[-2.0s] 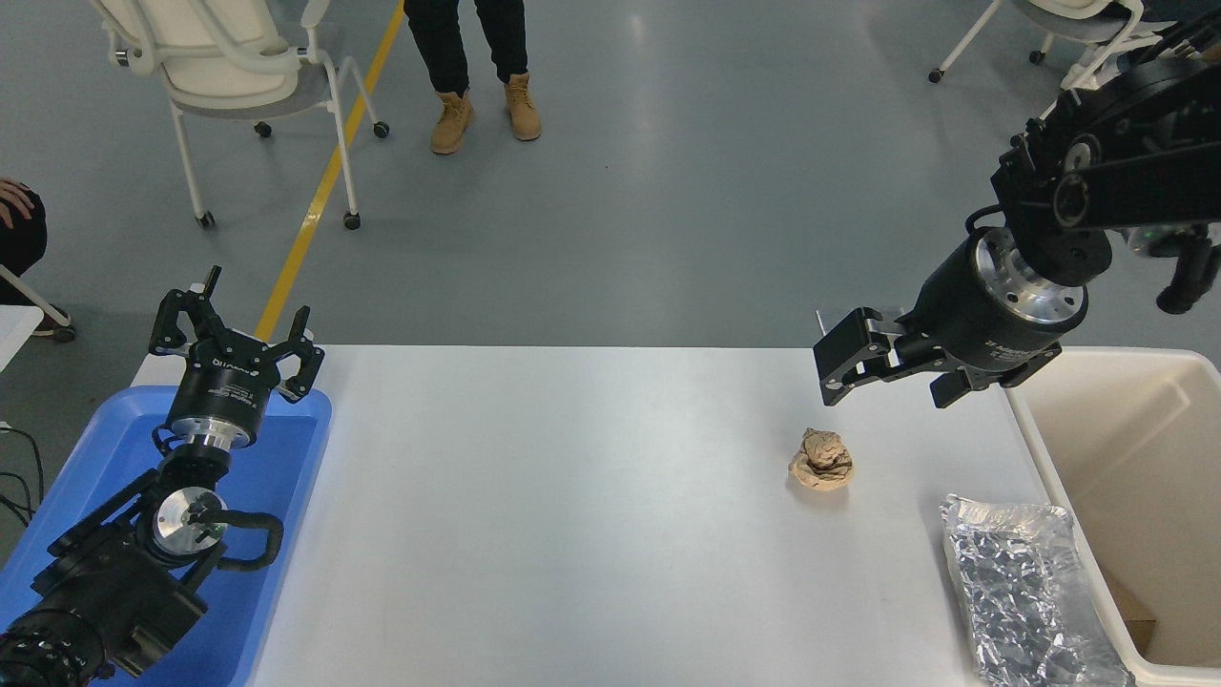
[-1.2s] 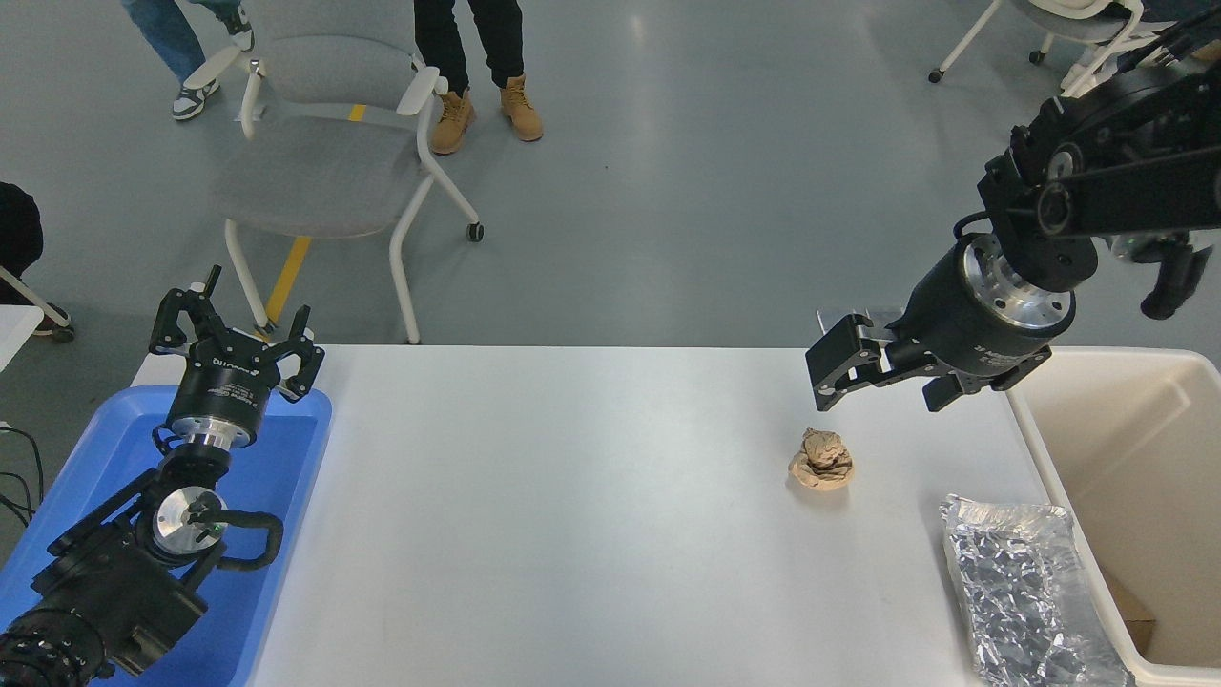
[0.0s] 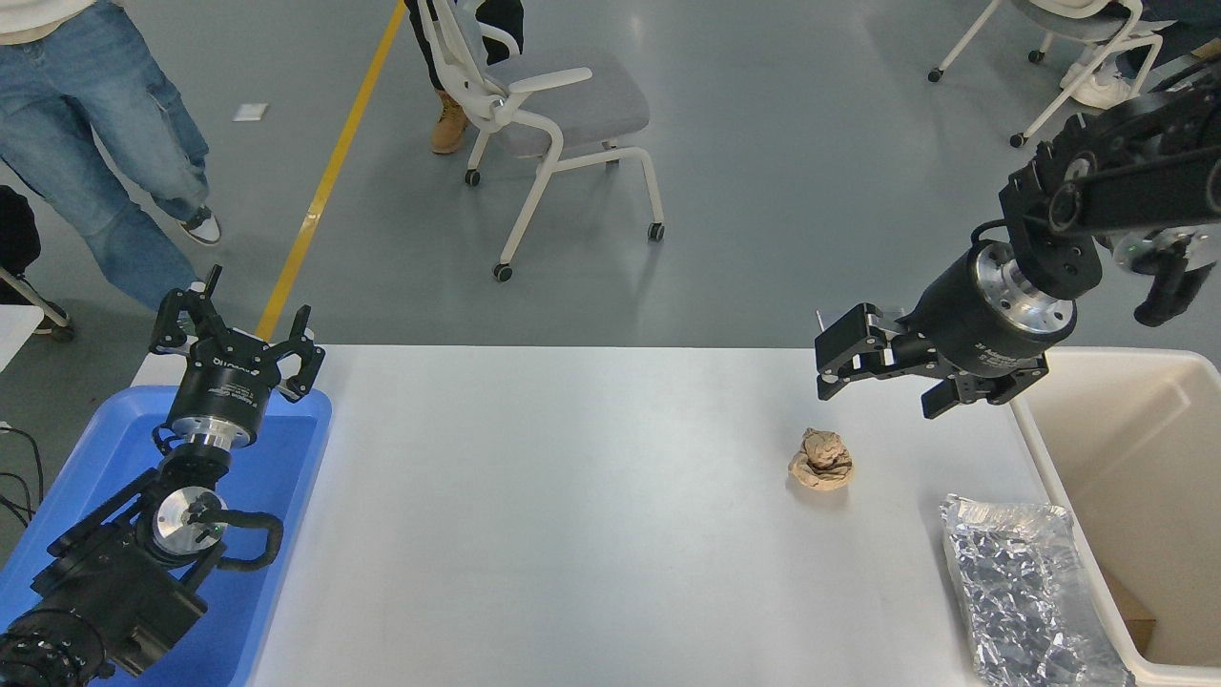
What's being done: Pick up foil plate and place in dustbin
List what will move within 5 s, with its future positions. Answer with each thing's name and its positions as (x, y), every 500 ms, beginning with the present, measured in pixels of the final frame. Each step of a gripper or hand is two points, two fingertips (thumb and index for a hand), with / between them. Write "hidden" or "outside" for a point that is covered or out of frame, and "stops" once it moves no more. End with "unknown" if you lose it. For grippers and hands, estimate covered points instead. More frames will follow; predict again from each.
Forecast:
silver foil plate: (1028, 599) (1028, 599) (1028, 599) (1028, 599) (1028, 599) (1028, 599) (1028, 599) (1033, 595) (1034, 550) (1020, 410) (1030, 255)
human hand on the left: outside (105, 44)/(130, 80) (97, 80)/(95, 101) (33, 80)/(23, 91) outside outside outside outside outside outside outside
human hand on the right: outside outside outside outside outside outside outside (477, 28)/(487, 37) (433, 58)/(443, 72) (374, 57)/(385, 69) (338, 43)/(352, 50)
robot's right gripper: (828, 386)/(925, 405) (839, 382)/(933, 405) (883, 381)/(973, 395) (990, 415)/(1084, 421) (1050, 520)/(1145, 519) (1029, 584)/(1120, 586) (1037, 599)/(1106, 601) (1086, 601)/(1086, 601) (1087, 564)/(1087, 564) (1078, 395)/(1078, 395) (1081, 242)/(1081, 242)

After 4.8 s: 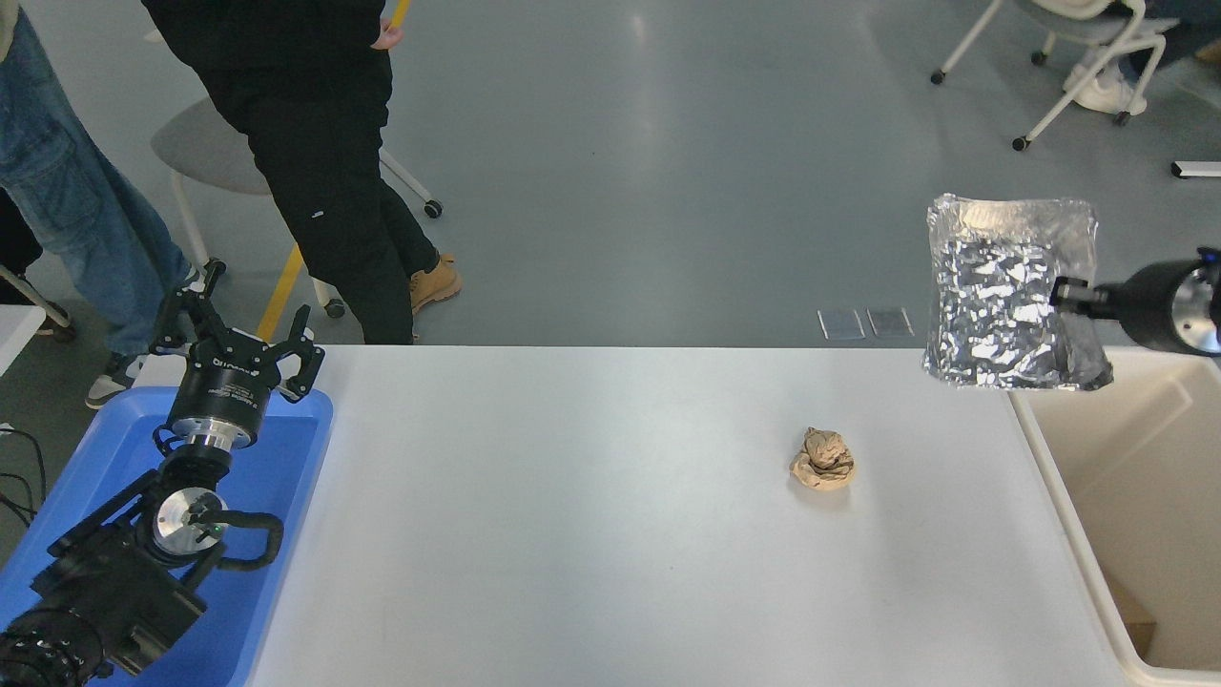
silver foil plate: (1015, 294) (1052, 201) (1131, 203) (1179, 274) (1206, 362) (1170, 471) (1099, 555) hidden hidden hidden hidden
human hand on the right: (374, 44)/(387, 46) (287, 41)/(304, 55) (236, 25)/(256, 42) outside outside (184, 19)/(247, 23) (197, 40)/(262, 38) stops
robot's right gripper: (1072, 295)/(1072, 295) (1105, 207)/(1105, 207) (1206, 222)/(1206, 222) outside outside outside outside (999, 204)/(1049, 254) (792, 214)/(860, 243) (766, 290)/(852, 304) (797, 313)/(896, 328)

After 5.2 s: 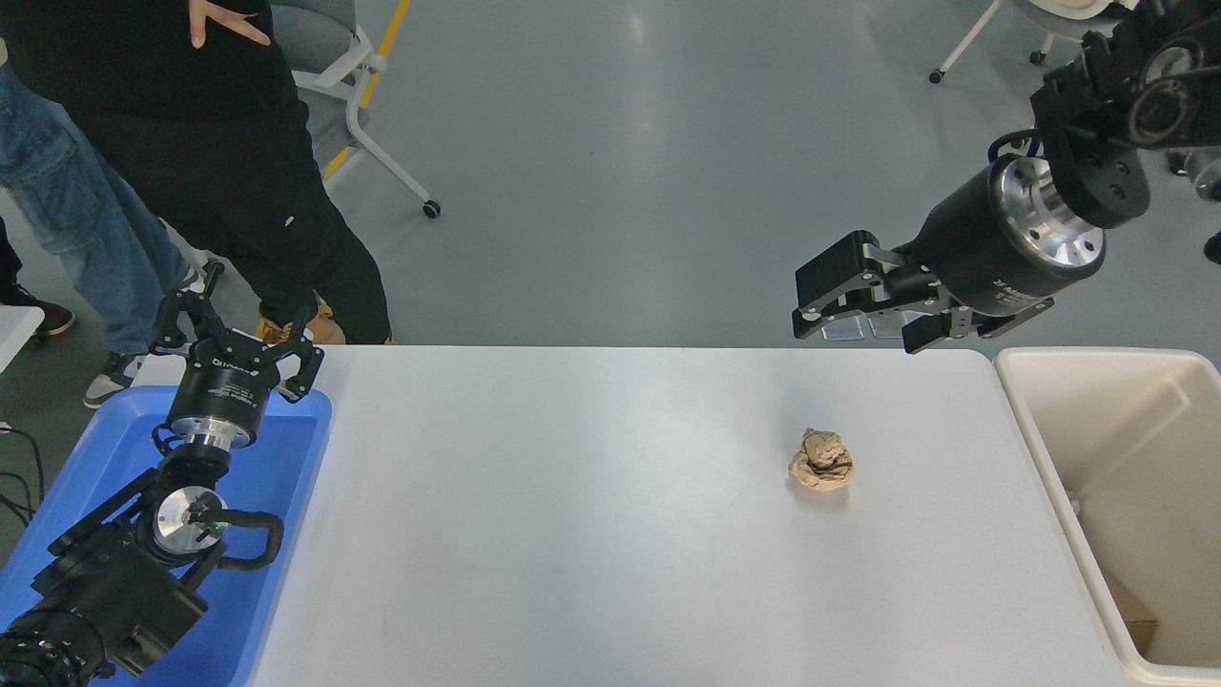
human hand on the right: (198, 46)/(269, 44) (196, 48)/(267, 44) (196, 46)/(267, 44) (196, 46)/(267, 44) (198, 46)/(269, 42) (196, 44)/(267, 42) (185, 48)/(258, 48) (111, 55)/(184, 46) (19, 49)/(69, 24) (0, 42)/(26, 19) (0, 41)/(29, 18)
robot's right gripper: (804, 322)/(905, 337) (815, 333)/(917, 350) (816, 337)/(917, 354) (815, 339)/(917, 356) (814, 340)/(916, 357) (812, 344)/(914, 360) (804, 349)/(907, 363) (800, 351)/(902, 364) (797, 354)/(899, 366) (794, 361)/(896, 372) (784, 374)/(885, 383)

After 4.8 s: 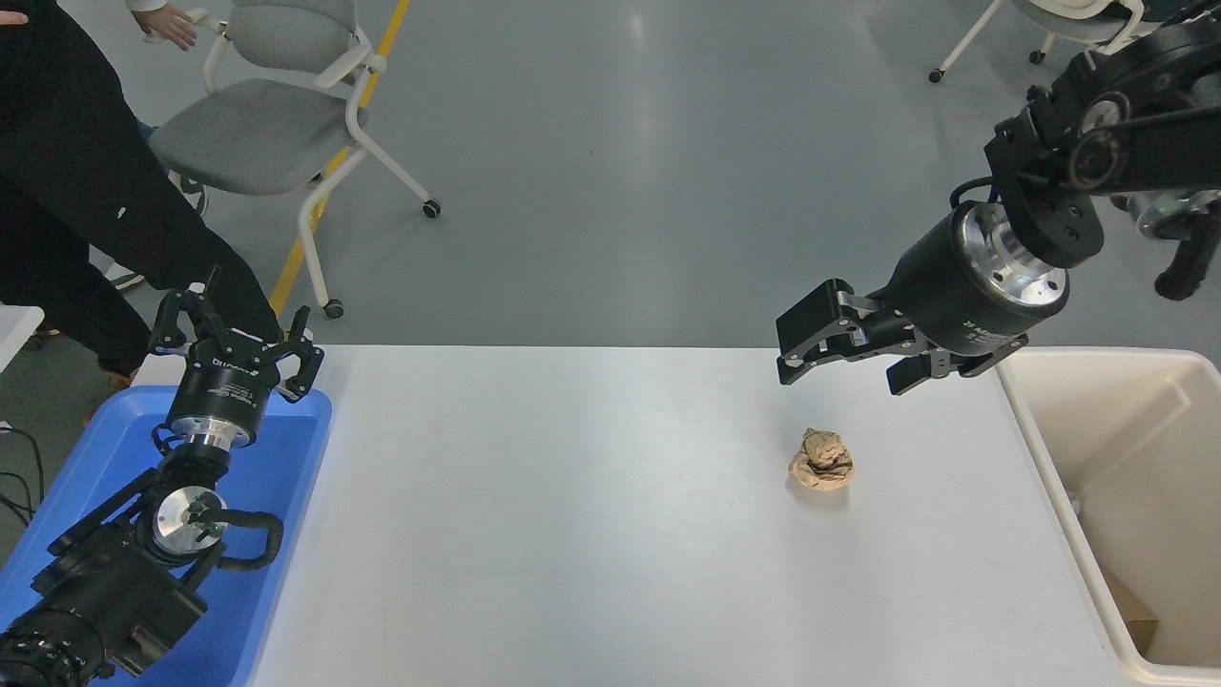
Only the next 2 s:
human hand on the right: (0, 42)/(29, 19) (0, 40)/(31, 17) (4, 43)/(44, 21) (36, 63)/(104, 45) (95, 61)/(158, 50)

